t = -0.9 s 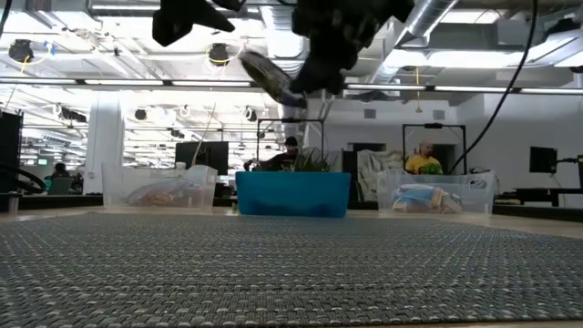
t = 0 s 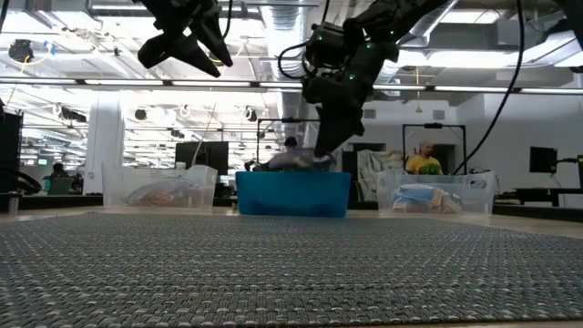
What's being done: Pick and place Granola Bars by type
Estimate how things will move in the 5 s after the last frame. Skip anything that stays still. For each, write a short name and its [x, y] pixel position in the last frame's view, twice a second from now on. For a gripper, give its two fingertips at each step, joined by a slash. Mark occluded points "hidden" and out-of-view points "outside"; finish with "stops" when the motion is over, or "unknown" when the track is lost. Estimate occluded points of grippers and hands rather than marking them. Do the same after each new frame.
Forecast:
robot's left gripper: [220, 76]/[230, 67] [221, 75]/[231, 66] [241, 11]/outside [190, 13]/outside [177, 30]/[174, 13] [158, 19]/[151, 1] [136, 11]/outside [118, 36]/[98, 15] [106, 53]/[85, 34] [105, 59]/[84, 41] [97, 57]/[74, 37]
robot's right gripper: [318, 156]/[320, 158] [312, 134]/[317, 141] [366, 48]/[364, 65] [420, 10]/[416, 36] outside [465, 8]/[447, 34] [510, 9]/[481, 34] [530, 4]/[495, 30] [535, 9]/[498, 32] outside/[494, 0] [519, 44]/[487, 63]

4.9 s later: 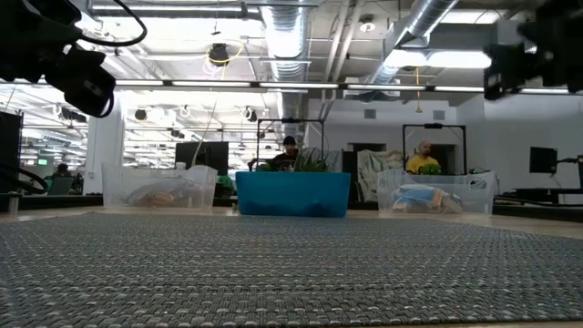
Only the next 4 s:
robot's left gripper: [102, 57]/[79, 38] [89, 72]/[65, 53] [107, 26]/[84, 10] [84, 39]/[53, 25] [89, 43]/[59, 29] stops
robot's right gripper: [519, 20]/[487, 40] [518, 50]/[486, 68] stops

